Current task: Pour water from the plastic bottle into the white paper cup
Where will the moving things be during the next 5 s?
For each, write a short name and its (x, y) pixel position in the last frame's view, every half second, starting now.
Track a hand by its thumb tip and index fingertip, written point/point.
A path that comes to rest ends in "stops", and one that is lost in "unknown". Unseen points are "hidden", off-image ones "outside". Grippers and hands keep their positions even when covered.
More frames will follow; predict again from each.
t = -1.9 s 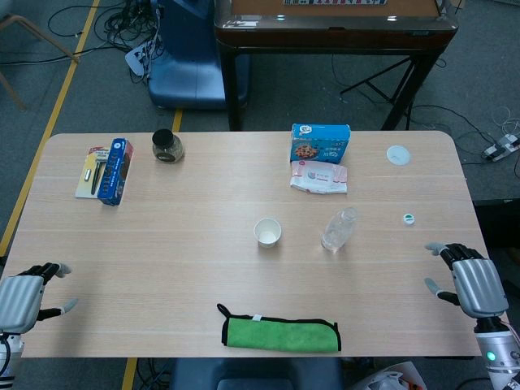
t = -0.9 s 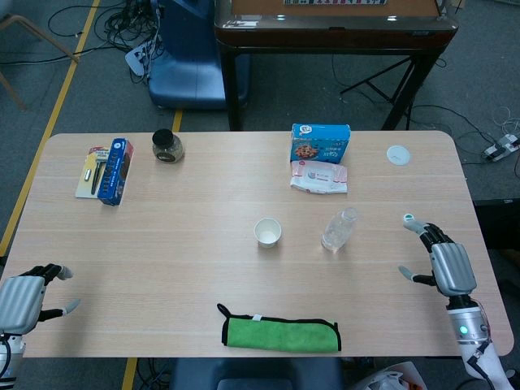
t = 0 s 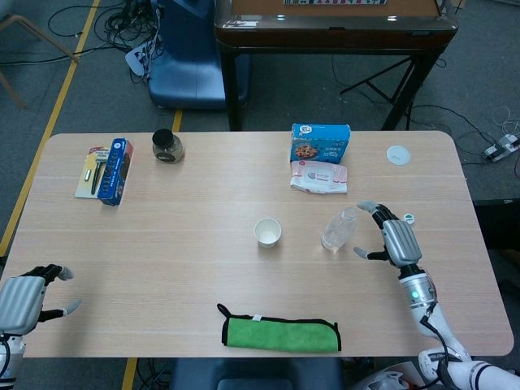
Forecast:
clear plastic bottle: (339, 230) (339, 230) (335, 231) (328, 234) (324, 235) (325, 230) (327, 223) (324, 212) (315, 206) (310, 206) (311, 206)
right robot hand: (354, 248)/(357, 205) (340, 247)/(342, 205) (331, 248)/(333, 206) (323, 249)/(323, 212) (317, 249)/(315, 215) (318, 244)/(321, 212) (320, 236)/(322, 206) (321, 223)/(317, 194) (319, 218)/(311, 190) (316, 218)/(306, 193) (314, 216)/(303, 195)

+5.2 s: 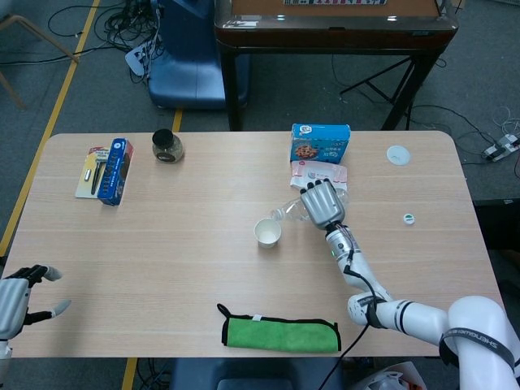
clear plastic bottle: (311, 206) (313, 204) (315, 201) (315, 199) (316, 197) (318, 197) (319, 197) (315, 208) (311, 217) (316, 221) (319, 223)
right robot hand: (313, 215)/(302, 196) (313, 214)/(302, 195) (314, 212)/(302, 194) (313, 211)/(301, 193) (313, 210)/(301, 192) (314, 210)/(302, 192) (315, 210)/(304, 193) (316, 219)/(305, 198) (313, 230)/(307, 202) (310, 234)/(313, 202) (312, 235)/(322, 205)

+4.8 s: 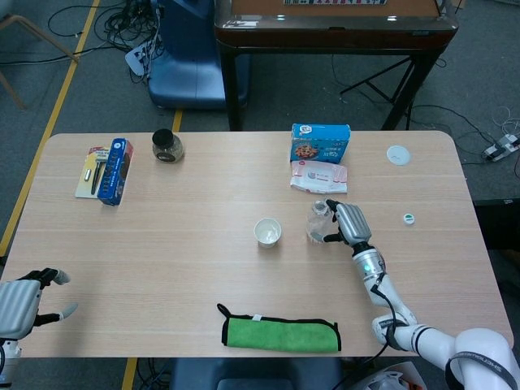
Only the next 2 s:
right robot hand: (312, 235)/(320, 202) (312, 236)/(324, 208) (317, 241)/(321, 200) (343, 247)/(344, 203) (384, 269)/(386, 223)

